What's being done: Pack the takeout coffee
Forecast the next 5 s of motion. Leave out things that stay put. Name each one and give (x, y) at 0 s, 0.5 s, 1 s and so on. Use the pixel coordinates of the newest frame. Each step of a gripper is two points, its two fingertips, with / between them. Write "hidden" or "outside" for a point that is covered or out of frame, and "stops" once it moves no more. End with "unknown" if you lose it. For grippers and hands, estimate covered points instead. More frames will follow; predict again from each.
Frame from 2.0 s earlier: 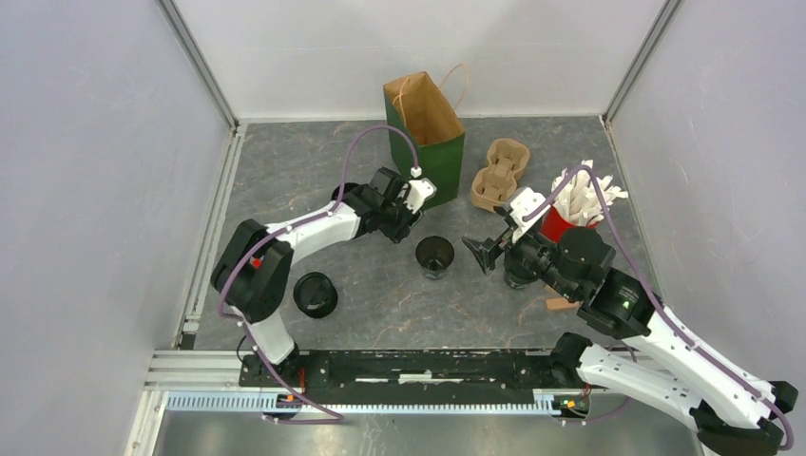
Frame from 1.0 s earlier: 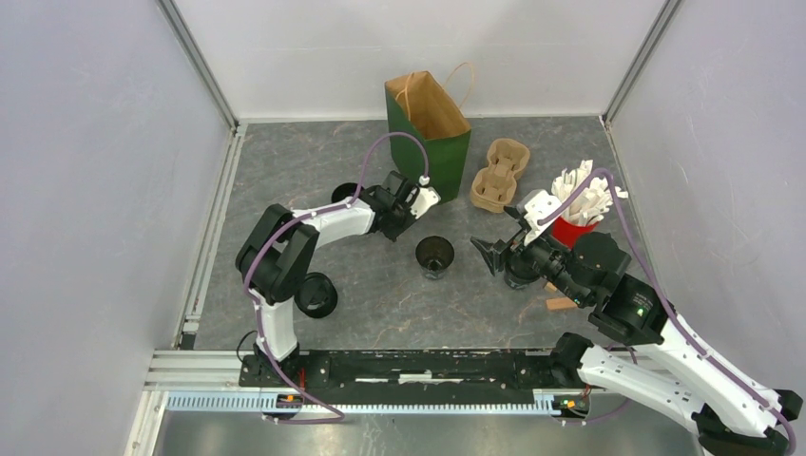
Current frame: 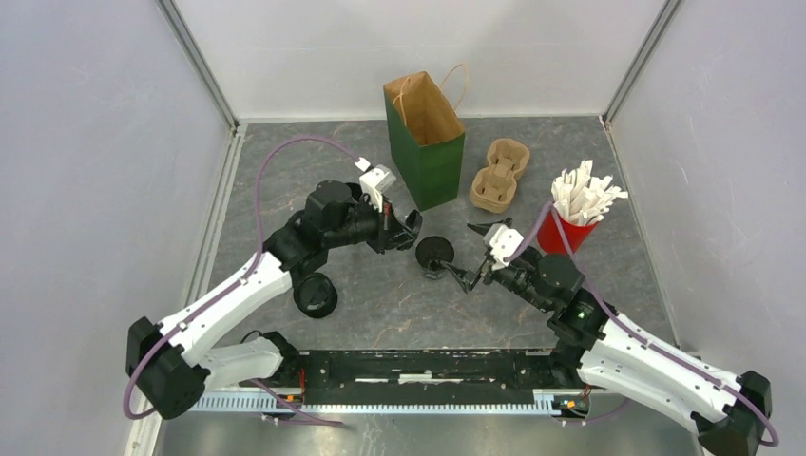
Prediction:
black cup lid: (412, 229) (435, 237) (438, 240) (440, 245) (440, 247) (436, 239) (431, 240) (430, 244) (441, 236) (452, 222) (452, 215)
robot's left gripper: (415, 234)/(415, 234) (433, 241)/(433, 241) (435, 242)/(435, 242) (436, 249)/(436, 249) (437, 249)/(437, 249) (414, 221)/(435, 222) (318, 221)/(354, 228) (302, 223)/(339, 231) (307, 225)/(343, 234) (302, 226)/(338, 235) (301, 226)/(336, 237)
robot's right gripper: (440, 261)/(464, 226) (434, 264)/(456, 225) (430, 269)/(450, 229) (429, 274)/(446, 234) (429, 274)/(443, 238) (429, 267)/(444, 234) (428, 249)/(450, 221) (434, 261)/(455, 232) (444, 253)/(465, 228) (459, 234)/(470, 214) (459, 242)/(459, 229)

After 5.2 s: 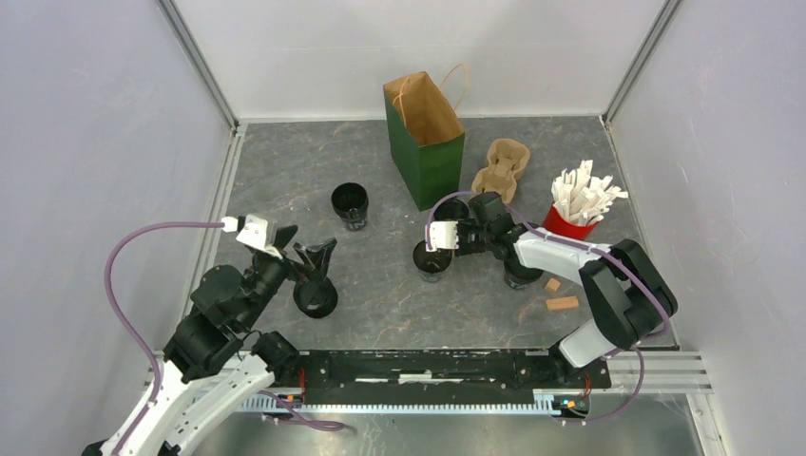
black cup lid: (451, 214) (451, 214) (451, 214) (451, 214) (451, 214) (452, 214) (453, 213) (452, 210) (446, 226) (443, 230) (440, 233)
robot's left gripper: (299, 225)/(334, 237) (300, 226)/(334, 238) (301, 226)/(335, 238) (301, 226)/(334, 238) (301, 226)/(334, 238) (301, 227)/(334, 239) (300, 225)/(335, 237) (308, 214)/(344, 227) (363, 219)/(387, 249) (403, 220)/(416, 258) (426, 223)/(434, 264)
robot's right gripper: (458, 242)/(458, 229) (457, 242)/(455, 230) (454, 236)/(453, 231) (453, 231)/(451, 223) (457, 234)/(455, 222) (455, 230)/(455, 229) (453, 228)/(453, 228) (453, 219)/(453, 219) (448, 240)/(448, 240) (452, 240)/(452, 240) (447, 246)/(447, 245)

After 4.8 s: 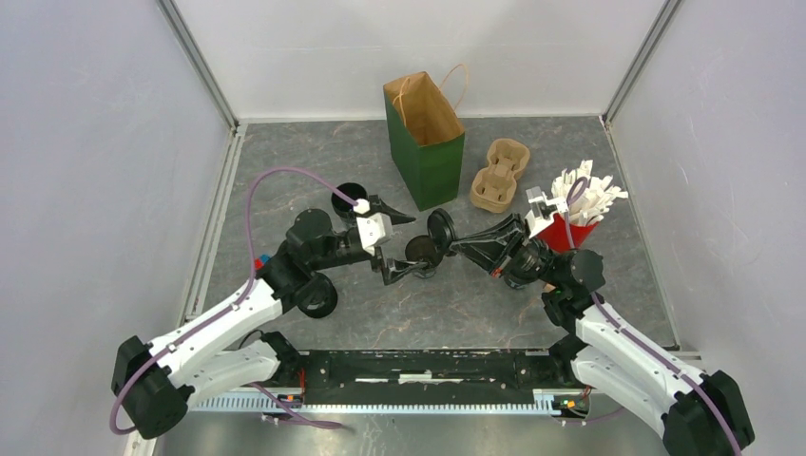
black cup lid: (441, 232) (439, 234) (436, 235) (435, 237) (435, 237) (436, 237) (437, 238) (434, 241) (427, 239) (425, 243) (425, 254)
robot's left gripper: (416, 221)/(427, 260) (428, 218)/(438, 260) (429, 216)/(438, 258) (428, 216)/(438, 257) (428, 215)/(438, 257) (431, 218)/(441, 260) (431, 219)/(441, 258) (430, 226)/(438, 261) (413, 221)/(423, 254) (415, 228)/(428, 256) (423, 239)/(435, 265)
robot's right gripper: (450, 243)/(450, 243) (445, 246)/(445, 245) (444, 245)/(444, 245) (443, 247)/(443, 247) (444, 247)/(444, 246) (445, 246)/(445, 246) (445, 248)/(445, 248) (444, 253)/(444, 247) (451, 248)/(470, 227) (480, 235)/(512, 214) (489, 236)/(524, 217)

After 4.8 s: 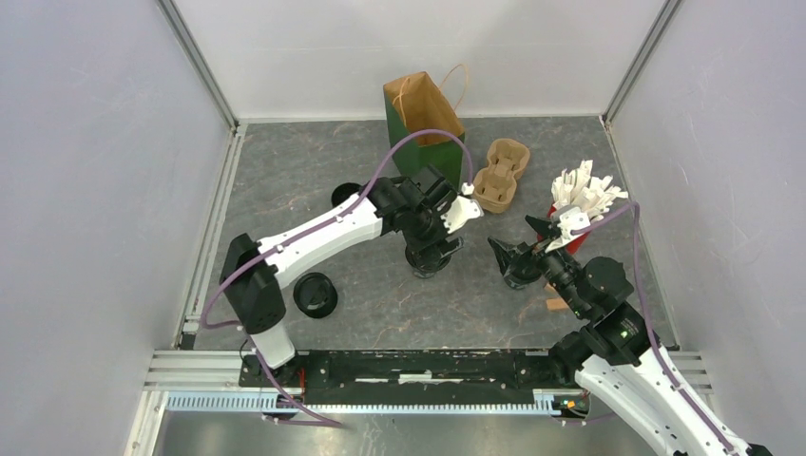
robot's left gripper: (424, 238)/(435, 265) (420, 239)/(432, 266) (421, 235)/(433, 262) (418, 237)/(430, 264) (419, 234)/(431, 262) (418, 235)/(430, 263) (417, 236)/(429, 264) (417, 235)/(429, 265) (418, 236)/(430, 266) (414, 211)/(431, 243) (348, 195)/(381, 203)
robot's right gripper: (488, 236)/(523, 216) (491, 236)/(526, 216) (493, 234)/(529, 214) (493, 234)/(529, 214) (494, 234)/(530, 213) (494, 234)/(529, 213) (493, 234)/(529, 213) (493, 234)/(529, 213) (492, 234)/(527, 214) (482, 241)/(514, 224) (457, 249)/(478, 239)

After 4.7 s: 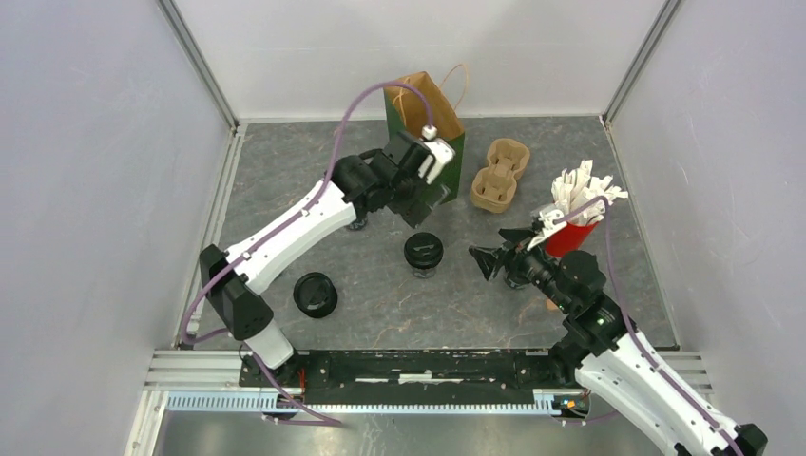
robot's left gripper: (390, 187)/(418, 212) (347, 202)/(377, 208) (371, 228)/(392, 228) (388, 241)/(407, 241) (394, 248)/(412, 248) (399, 251)/(414, 251) (402, 254)/(415, 254) stops
robot's right gripper: (469, 247)/(497, 231) (452, 247)/(463, 241) (426, 236)/(435, 230) (422, 247)/(429, 241) (420, 254)/(427, 248) (418, 257)/(425, 250) (423, 246)/(435, 237) (435, 245)/(444, 239) (432, 247)/(438, 243) stops

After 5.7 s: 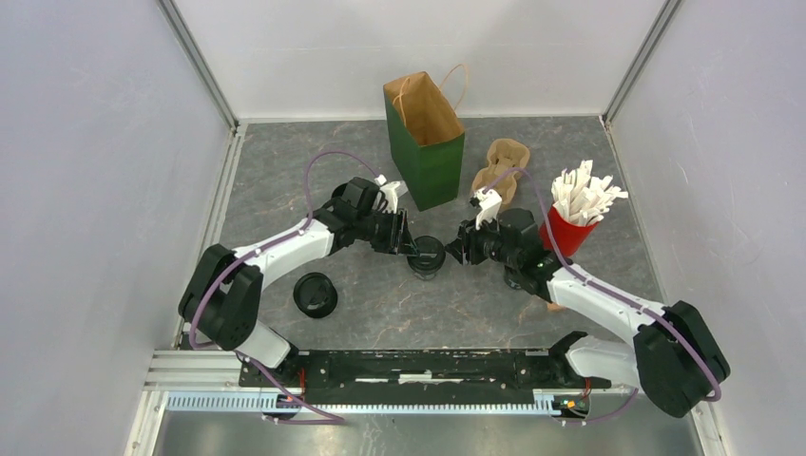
robot's left gripper: (409, 252)/(418, 253) (411, 252)/(419, 254) (411, 252)/(419, 254) (411, 252)/(419, 254) (411, 253)/(419, 254) (412, 256)/(421, 256) (412, 256)/(421, 255) (411, 257)/(420, 255) (397, 247)/(413, 243) (400, 236)/(415, 236) (406, 241)/(417, 241)
robot's right gripper: (444, 247)/(455, 241) (436, 249)/(442, 244) (434, 244)/(441, 239) (437, 242)/(440, 240) (438, 244)/(442, 242) (435, 239)/(442, 235) (444, 238)/(452, 234) (430, 254)/(433, 252) (425, 255)/(427, 252) stops

